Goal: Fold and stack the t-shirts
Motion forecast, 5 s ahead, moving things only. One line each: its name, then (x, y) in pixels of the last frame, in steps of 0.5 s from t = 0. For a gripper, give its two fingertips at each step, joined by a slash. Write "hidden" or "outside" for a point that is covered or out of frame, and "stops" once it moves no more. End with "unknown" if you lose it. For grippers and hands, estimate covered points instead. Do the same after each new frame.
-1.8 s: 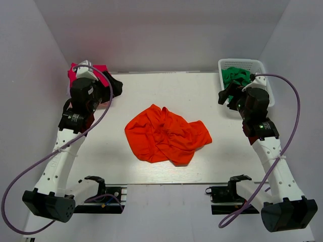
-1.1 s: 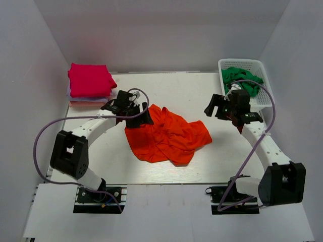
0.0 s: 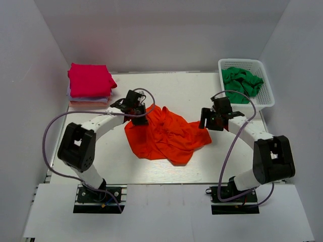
orange t-shirt: (166, 135) (164, 134) (168, 124) (172, 109) (173, 102) (173, 116) (169, 130) stops
robot's left gripper: (148, 124)/(148, 124) (147, 122)/(147, 122) (144, 119)/(144, 119) (112, 83)/(112, 83) (82, 81)/(82, 81) (78, 78)/(78, 78) (120, 103)/(120, 103) (122, 98)/(128, 96) (121, 122)/(136, 117) (131, 134)/(144, 129) (134, 135)/(145, 130)
robot's right gripper: (200, 127)/(211, 128) (202, 138)/(211, 141) (203, 131)/(203, 131) (239, 74)/(239, 74) (281, 57)/(281, 57) (275, 63)/(275, 63) (223, 95)/(223, 95) (213, 90)/(213, 90) (214, 94)/(214, 94) (216, 95)/(216, 95) (216, 97)/(216, 97)

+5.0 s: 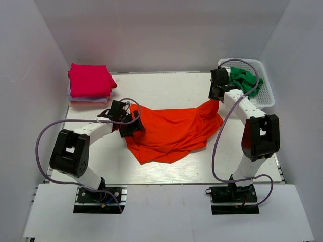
orange t-shirt: (168, 130) (168, 130) (168, 130) (170, 112) (176, 99) (178, 126) (177, 147) (172, 148) (169, 133) (169, 129) (169, 128)
robot's left gripper: (134, 135)/(145, 130) (137, 134)/(141, 132) (135, 131)/(135, 131) (111, 78)/(111, 78) (79, 65)/(79, 65) (36, 81)/(36, 81) (78, 78)/(78, 78) (116, 101)/(116, 101) (118, 94)/(118, 94) (114, 92)/(126, 84) (126, 102)/(138, 96)
robot's right gripper: (216, 96)/(216, 96) (216, 97)/(216, 97) (217, 98)/(217, 98) (239, 80)/(239, 80) (276, 57)/(276, 57) outside (277, 58)/(277, 58) (213, 86)/(213, 86) (204, 74)/(204, 74) (193, 76)/(206, 75) (194, 94)/(208, 95)

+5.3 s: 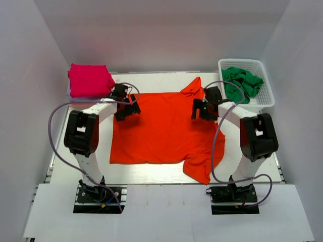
orange t-shirt: (169, 128) (169, 122) (169, 118) (169, 116) (169, 116) (169, 117) (171, 118) (172, 119) (172, 119) (172, 116) (171, 113)
robot's left gripper: (125, 119)/(139, 113) (124, 116)/(137, 110) (125, 110)/(138, 104) (117, 124)/(131, 117) (115, 137)/(129, 129) (117, 142)/(130, 134) (116, 145)/(130, 136) (117, 136)/(131, 127) (123, 121)/(136, 114) (123, 117)/(136, 110) (121, 114)/(134, 107)
robot's right gripper: (192, 118)/(206, 119) (194, 116)/(207, 118) (194, 108)/(208, 108) (198, 149)/(213, 151) (204, 154)/(210, 156) (209, 153)/(209, 153) (217, 156)/(222, 157) (207, 141)/(224, 144) (201, 135)/(216, 138) (199, 120)/(213, 122) (195, 115)/(209, 116)

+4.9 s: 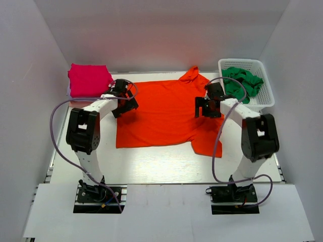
orange t-shirt: (171, 113) (171, 113) (171, 113) (171, 113) (171, 113) (171, 120) (170, 120) (170, 115) (169, 111) (169, 110) (168, 109)
robot's left gripper: (122, 116)/(135, 109) (109, 139)/(122, 129) (112, 151)/(122, 143) (119, 144)/(119, 144) (120, 144)/(120, 144) (116, 154)/(116, 154) (118, 144)/(118, 144) (116, 133)/(116, 133) (113, 129)/(113, 129) (114, 125)/(114, 125) (113, 121)/(113, 121)
robot's right gripper: (196, 117)/(210, 117) (202, 125)/(217, 128) (212, 140)/(227, 147) (212, 150)/(224, 156) (214, 157)/(214, 157) (221, 160)/(221, 160) (215, 148)/(215, 148) (215, 120)/(215, 120) (217, 108)/(217, 108) (215, 103)/(215, 103) (216, 99)/(216, 99)

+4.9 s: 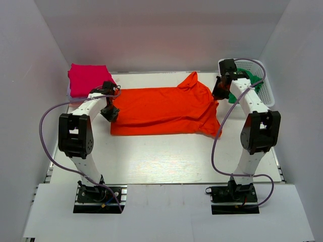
orange t-shirt: (169, 109) (168, 108) (168, 108) (168, 108) (168, 108) (167, 109) (166, 111) (166, 112) (166, 113) (167, 126) (167, 129)
robot's left gripper: (114, 121)/(114, 121) (114, 122)/(114, 122) (108, 126)/(119, 116) (110, 121)/(121, 110) (118, 133)/(130, 123) (116, 134)/(128, 125) (113, 136)/(125, 127) (110, 138)/(124, 129) (117, 132)/(130, 124) (117, 149)/(130, 140) (107, 133)/(121, 122)
robot's right gripper: (215, 99)/(215, 99) (214, 93)/(214, 93) (203, 90)/(213, 90) (200, 108)/(214, 110) (212, 122)/(225, 123) (220, 125)/(220, 125) (222, 124)/(222, 124) (213, 115)/(224, 116) (193, 124)/(205, 128) (201, 142)/(214, 147) (196, 139)/(209, 141)

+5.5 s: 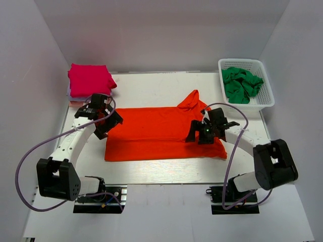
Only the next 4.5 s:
robot's left gripper: (108, 135)/(121, 124) (107, 135)/(119, 123) (106, 128)/(118, 117) (106, 135)/(119, 124) stops
robot's right gripper: (186, 141)/(198, 142) (175, 124)/(187, 126) (180, 117)/(193, 117) (187, 140)/(198, 142) (188, 136)/(193, 137) (190, 132)/(190, 132) (187, 131)/(195, 131) (190, 134)/(195, 134) (188, 128)/(188, 128) (182, 126)/(184, 126)

